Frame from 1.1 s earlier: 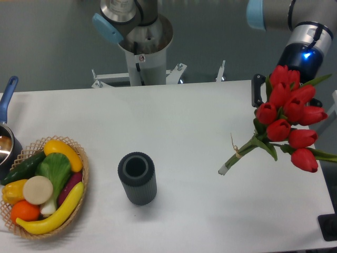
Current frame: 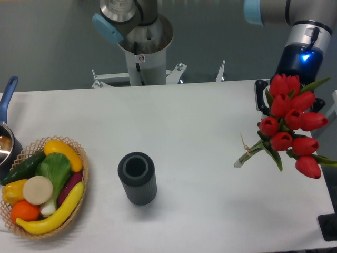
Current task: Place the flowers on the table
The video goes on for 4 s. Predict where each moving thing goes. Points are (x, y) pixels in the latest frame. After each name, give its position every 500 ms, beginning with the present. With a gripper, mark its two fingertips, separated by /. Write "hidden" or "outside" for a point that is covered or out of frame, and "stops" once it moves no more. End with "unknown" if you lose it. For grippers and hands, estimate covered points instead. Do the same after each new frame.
red tulip bouquet: (289, 126) (287, 133) (268, 144) (250, 156) (239, 169) (229, 172) (217, 165) stops
gripper: (282, 139)/(264, 133) (284, 141)/(266, 137) (274, 145)/(259, 141) (265, 147)/(253, 141) (251, 164)/(241, 158) (244, 170)/(233, 163) (248, 163)/(223, 147) (276, 142)/(248, 126) (298, 105)/(268, 87)

